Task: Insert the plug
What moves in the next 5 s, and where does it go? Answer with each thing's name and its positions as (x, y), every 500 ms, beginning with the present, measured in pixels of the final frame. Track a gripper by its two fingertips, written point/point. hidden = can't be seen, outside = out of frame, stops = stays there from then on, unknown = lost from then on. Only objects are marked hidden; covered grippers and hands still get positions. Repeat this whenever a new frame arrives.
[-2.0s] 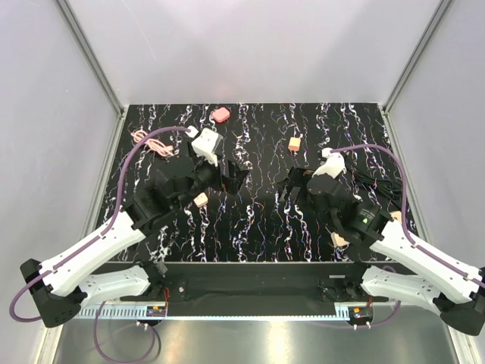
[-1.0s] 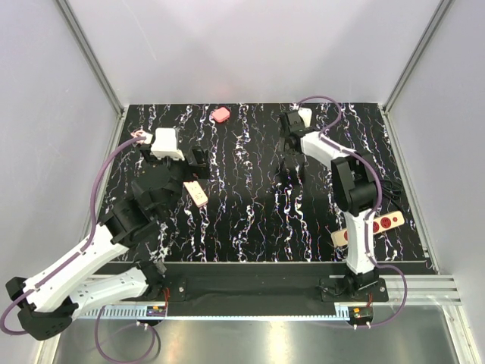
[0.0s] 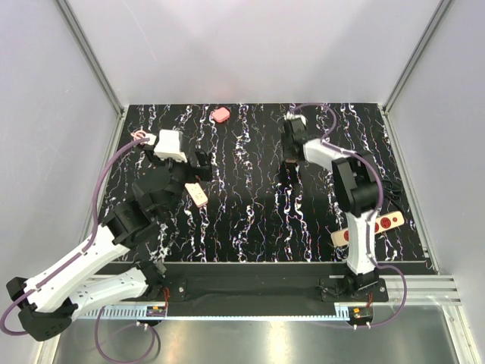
small pink cube plug: (291, 158) (280, 184) (279, 184) (269, 186) (267, 187) (269, 187) (268, 167) (272, 161) (296, 168) (329, 181) (365, 196)
robot's left gripper: (179, 149)/(210, 152) (213, 155)/(236, 158) (249, 175)/(260, 175) (254, 183)/(265, 183) (263, 188)/(266, 188) (265, 188)/(267, 187) (258, 158)/(257, 157) (268, 162)/(266, 163) (270, 160)/(267, 162) (225, 157)/(243, 154) (214, 172)/(238, 176)
robot's right gripper: (286, 158)/(297, 158) (279, 193)/(290, 190) (274, 191)/(284, 185) (265, 194)/(274, 188) (261, 195)/(271, 189) (260, 195)/(277, 187) (272, 174)/(280, 174) (274, 161)/(276, 162) (273, 161)/(274, 162) (306, 166)/(312, 170) (367, 193)/(372, 200)

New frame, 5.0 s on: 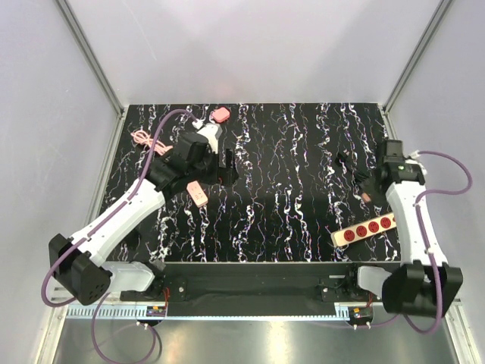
small pink cube plug: (366, 196) (381, 215) (384, 220) (386, 219) (389, 215) (388, 215) (387, 215) stops
robot's left gripper: (214, 172)/(238, 176) (219, 179)/(243, 185) (220, 181)/(244, 187) (255, 193)/(276, 204) (295, 214)/(305, 221) (292, 214)/(305, 223) (287, 211)/(301, 221) (283, 206)/(299, 218) (283, 205)/(299, 216) (278, 206)/(295, 218) (278, 200)/(296, 212)
robot's right gripper: (367, 193)/(372, 200) (388, 210)/(391, 218) (383, 216)/(385, 224) (385, 215)/(388, 223) (390, 211)/(393, 219) (387, 213)/(390, 220) (385, 212)/(388, 219) (384, 212)/(388, 219) (385, 215)/(389, 222) stops

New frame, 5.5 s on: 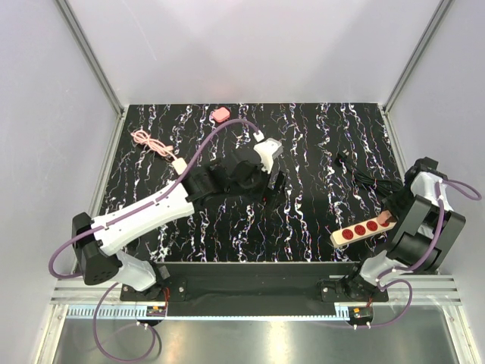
small pink cube plug: (385, 218) (385, 218) (381, 215) (370, 204) (359, 192) (353, 182) stops
beige power strip with red sockets: (366, 228) (366, 228) (364, 226) (354, 217) (344, 207) (340, 199) stops
robot's left gripper: (265, 186)/(286, 200) (266, 190)/(286, 202) (264, 190)/(285, 202) (248, 176)/(270, 188) (236, 172)/(259, 184) (234, 169)/(257, 181) (233, 169)/(257, 181) (232, 168)/(256, 180) (203, 160)/(228, 157) (129, 197)/(144, 175) (103, 231)/(108, 206)
robot's right gripper: (382, 216)/(386, 223) (380, 217)/(384, 224) (378, 213)/(382, 220) (365, 202)/(369, 208) (355, 191)/(360, 197) (351, 166)/(361, 179) (359, 171)/(362, 174) (358, 183)/(358, 183) (364, 171)/(364, 171) (354, 178)/(354, 178) (348, 158)/(353, 164)

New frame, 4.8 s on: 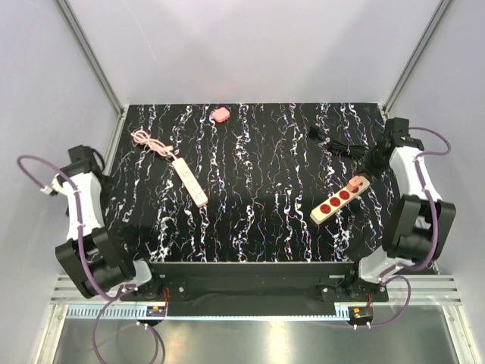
black cube plug adapter: (130, 238) (130, 238) (147, 218) (172, 188) (198, 158) (221, 190) (235, 201) (240, 208) (234, 169) (224, 131) (228, 131)
robot's left gripper: (105, 221)/(113, 196) (118, 249)/(123, 225) (123, 247)/(129, 225) (127, 219)/(134, 203) (196, 161)/(205, 162) (223, 188)/(224, 209) (238, 194)/(238, 215) (240, 204)/(239, 228) (239, 172)/(245, 174) (226, 138)/(225, 128) (232, 137)/(229, 125)
robot's right gripper: (357, 172)/(357, 173) (320, 160)/(335, 171) (311, 166)/(327, 177) (311, 167)/(327, 177) (306, 169)/(321, 178) (294, 179)/(304, 181) (290, 176)/(300, 176) (289, 176)/(299, 176) (282, 176)/(300, 175) (267, 148)/(286, 131) (234, 160)/(251, 131)

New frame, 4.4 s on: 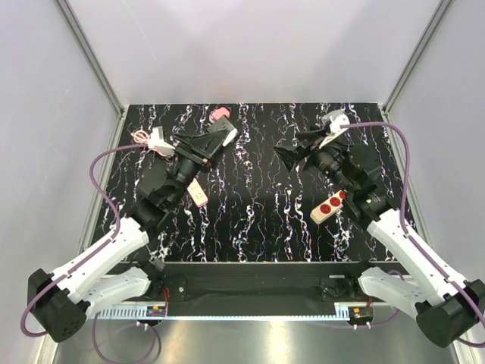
black cube plug adapter: (224, 131) (228, 131) (231, 131) (236, 132) (253, 137) (290, 153) (316, 172) (323, 186) (330, 199) stops
robot's left gripper: (227, 140)/(227, 131) (232, 137)/(229, 125) (236, 139)/(232, 127) (239, 141)/(235, 130) (241, 146)/(236, 130) (228, 141)/(248, 136) (215, 158)/(240, 165) (205, 160)/(231, 168) stops
robot's right gripper: (274, 147)/(294, 134) (239, 159)/(256, 131) (223, 151)/(243, 125) (222, 144)/(240, 122) (232, 141)/(249, 126) (304, 151)/(323, 143) (315, 201)/(329, 192) (321, 214)/(334, 206) (327, 212)/(339, 203) (323, 209)/(334, 199) (322, 209)/(333, 199)

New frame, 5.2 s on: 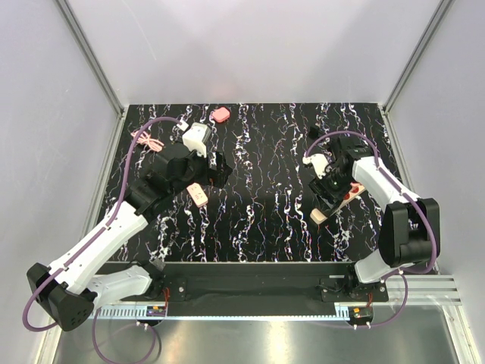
robot's right gripper: (323, 210)/(334, 200) (323, 209)/(334, 199) (324, 205)/(336, 195) (324, 207)/(335, 198) (323, 209)/(335, 200) (322, 210)/(334, 202) (320, 210)/(332, 202) (321, 209)/(334, 200) (321, 204)/(340, 192) (339, 175)/(339, 175) (336, 188)/(336, 188)

